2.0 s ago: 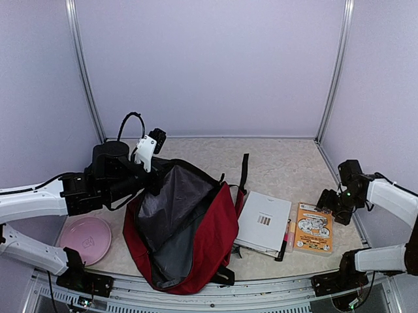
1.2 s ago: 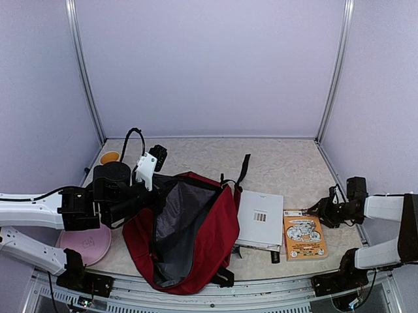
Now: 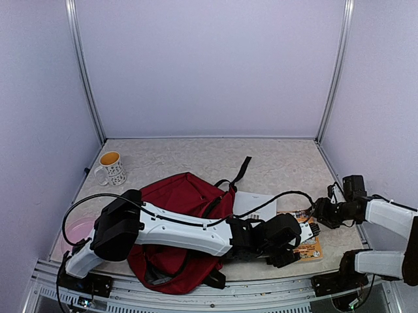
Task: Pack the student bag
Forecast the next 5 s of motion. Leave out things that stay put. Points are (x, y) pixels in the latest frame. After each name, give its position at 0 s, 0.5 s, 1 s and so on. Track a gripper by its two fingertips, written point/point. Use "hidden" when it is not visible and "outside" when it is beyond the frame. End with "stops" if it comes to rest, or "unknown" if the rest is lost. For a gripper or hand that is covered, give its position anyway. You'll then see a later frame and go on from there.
red backpack: (179, 233) (174, 233) (161, 233) (159, 233) (154, 232) (152, 231) (153, 231) (152, 231) (150, 231) stops
orange paperback book: (298, 237) (293, 238) (286, 236) (282, 241) (278, 242) (277, 239) (278, 242) (277, 242) (274, 242) (274, 242) (270, 239)
white book with barcode: (253, 221) (246, 220) (234, 219) (232, 219) (225, 220) (225, 220) (225, 220) (223, 220) (221, 220) stops
pink plate: (85, 241) (85, 241) (80, 242) (79, 242) (75, 242) (75, 242) (75, 242) (75, 242) stops
pink and black highlighter: (269, 250) (261, 249) (248, 249) (247, 249) (242, 251) (242, 251) (242, 251) (241, 251) (239, 250) (237, 250) (234, 250)
robot's left gripper: (290, 236)/(297, 255) (282, 233)/(289, 250) (279, 233)/(285, 248) (278, 233)/(285, 247) (273, 233)/(280, 250) (254, 205)/(270, 218) (256, 232)/(266, 242) (257, 231)/(265, 239) (250, 233)/(258, 244) stops
robot's right gripper: (307, 211)/(317, 219) (297, 220)/(305, 225) (289, 214)/(293, 218) (287, 224)/(292, 226) (287, 222)/(287, 222) (287, 211)/(287, 211) (285, 222)/(294, 225) (275, 228)/(288, 232) (279, 226)/(293, 229) (277, 229)/(288, 232) (274, 224)/(277, 226)

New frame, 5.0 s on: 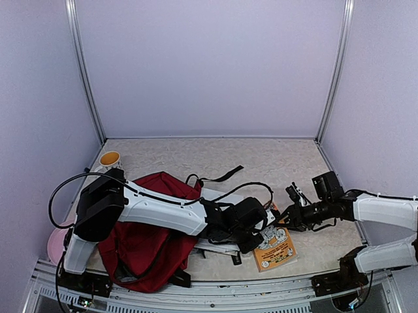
orange paperback book: (270, 239) (268, 240) (275, 205) (267, 181) (251, 183) (219, 163) (206, 143) (214, 139) (251, 140) (245, 165) (237, 175)
robot's left gripper: (252, 235)/(258, 244) (250, 233)/(256, 242) (242, 210)/(254, 226) (225, 178)/(242, 196) (245, 186)/(248, 189) (211, 167)/(215, 174) (204, 156)/(207, 164) (199, 152)/(219, 170) (178, 227)/(208, 243) (145, 226)/(174, 235) (140, 230)/(162, 236)
robot's right gripper: (274, 224)/(278, 226) (275, 230)/(276, 230) (283, 195)/(284, 195) (282, 171)/(282, 170) (270, 174)/(270, 173) (272, 195)/(267, 178) (245, 179)/(238, 161) (263, 149)/(263, 147) (275, 154)/(277, 153) (270, 170)/(272, 169) (265, 176)/(267, 174)

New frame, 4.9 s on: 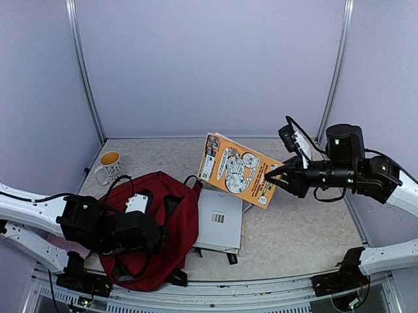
red backpack: (145, 230) (148, 231) (158, 228) (157, 216) (160, 210) (166, 212) (168, 214) stops
orange paperback book: (240, 170) (213, 203) (190, 199) (184, 190) (184, 185) (186, 185) (180, 195) (175, 203) stops
robot's left gripper: (139, 227)/(166, 235) (163, 209)/(164, 209) (166, 170)/(167, 170) (176, 155)/(177, 156) (172, 146)/(173, 146) (171, 148)/(172, 148) (183, 154)/(184, 154) (167, 158)/(167, 158) (162, 156)/(163, 156) stops
robot's right gripper: (267, 175)/(269, 173) (245, 202)/(246, 198) (225, 197)/(225, 193) (200, 190)/(199, 186) (188, 180)/(188, 176) (193, 176)/(192, 172) (180, 190)/(179, 185) (178, 208)/(180, 172) (245, 185)/(259, 184) (242, 208)/(251, 213) (233, 208)/(240, 213)

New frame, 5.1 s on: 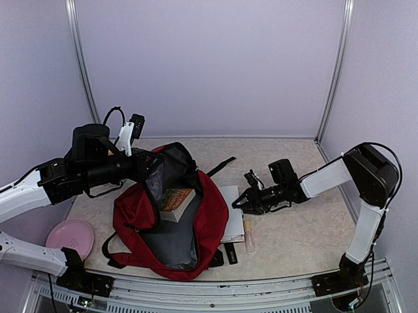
red backpack: (170, 214) (165, 214) (164, 215) (164, 215) (164, 215) (162, 216) (158, 217) (159, 219) (160, 220) (160, 220) (167, 221)
white book with barcode: (217, 215) (210, 214) (218, 204) (239, 178) (195, 168) (205, 178) (207, 183) (202, 190) (202, 196) (202, 196) (187, 201)
robot's left gripper: (162, 158)/(162, 158) (162, 158)/(162, 158) (160, 157)/(160, 158) (161, 160)/(161, 160) (162, 155)/(163, 155) (166, 156)/(167, 156) (179, 162)/(179, 162) (176, 169)/(177, 169) (175, 171)/(176, 172) (176, 172)/(177, 172) (194, 173)/(195, 174)
robot's right gripper: (233, 206)/(238, 210) (223, 206)/(228, 210) (233, 194)/(233, 195) (264, 165)/(264, 165) (235, 164)/(235, 164) (217, 190)/(217, 190) (199, 183)/(199, 183) (187, 229)/(180, 201) (208, 188)/(217, 163) (228, 195)/(237, 199) (203, 198)/(205, 199)

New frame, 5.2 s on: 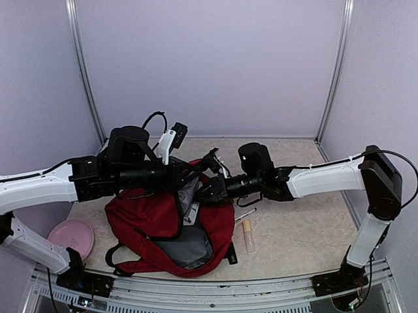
red backpack: (172, 222) (172, 214) (164, 200) (202, 186) (200, 172) (174, 167) (167, 169) (161, 166) (155, 164) (158, 168) (160, 164)
orange paperback book: hidden hidden (170, 196) (206, 193) (204, 183) (180, 175) (173, 175) (166, 173) (159, 171) (162, 175) (166, 174)
white book with barcode: (178, 203) (176, 205) (162, 202) (196, 193) (193, 180) (169, 173) (161, 175) (155, 173) (149, 172) (152, 176) (155, 174)
grey fabric pouch: hidden hidden hidden (187, 231) (187, 231) (186, 229) (185, 224) (183, 222) (181, 220) stops
patterned mug with orange interior: hidden (112, 168) (112, 168) (112, 168) (112, 168) (110, 169) (106, 169) (101, 170) (93, 172) (88, 172) (85, 171)
robot's left gripper: (199, 171)/(200, 172) (168, 150)/(169, 150) (156, 115)/(157, 115) (201, 83)/(202, 83) (177, 91)/(178, 91) (152, 99)/(152, 99) (151, 102)/(152, 102) (144, 94)/(145, 94) (148, 98)/(149, 98) (156, 104)/(156, 104) (147, 98)/(148, 98)
robot's right gripper: (193, 197)/(196, 199) (194, 194)/(198, 194) (232, 158)/(239, 157) (259, 149)/(267, 147) (232, 192)/(234, 183) (211, 243)/(213, 232) (216, 224)/(221, 221) (196, 214)/(206, 213) (194, 211)/(200, 211) (215, 209)/(215, 209) (224, 198)/(224, 198)

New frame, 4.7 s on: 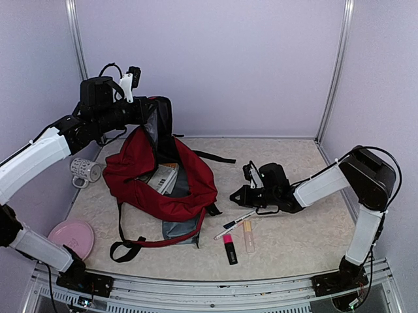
red backpack: (159, 170) (161, 160) (109, 166) (125, 169) (151, 180) (160, 193) (173, 199) (178, 200) (179, 200) (179, 200) (180, 203)
orange paperback book: (164, 177) (168, 171) (114, 185) (132, 179) (155, 183) (162, 198) hidden (182, 204) stops
white book with barcode: (153, 178) (157, 170) (104, 177) (121, 175) (147, 186) (156, 200) (169, 208) (172, 208) stops
grey fabric pouch: (181, 220) (181, 220) (181, 220) (178, 218) (226, 179) (245, 141) (212, 183) (188, 179) (179, 185) (173, 189) (177, 192)
robot's left gripper: (156, 104)/(156, 104) (131, 84)/(132, 84) (82, 62)/(83, 62) (97, 84)/(98, 84) (116, 99)/(117, 99) (153, 114)/(154, 114) (177, 121)/(178, 121) (185, 127)/(186, 128) (186, 131)/(186, 132) (170, 130)/(171, 130) (180, 138)/(180, 138)
robot's right gripper: (230, 198)/(230, 198) (207, 196)/(212, 197) (181, 204)/(197, 203) (185, 207)/(185, 207) (227, 161)/(227, 161) (251, 122)/(251, 122) (197, 178)/(197, 178) (176, 154)/(176, 154) (172, 167)/(175, 167) (195, 163)/(205, 157) (221, 208)/(237, 201)

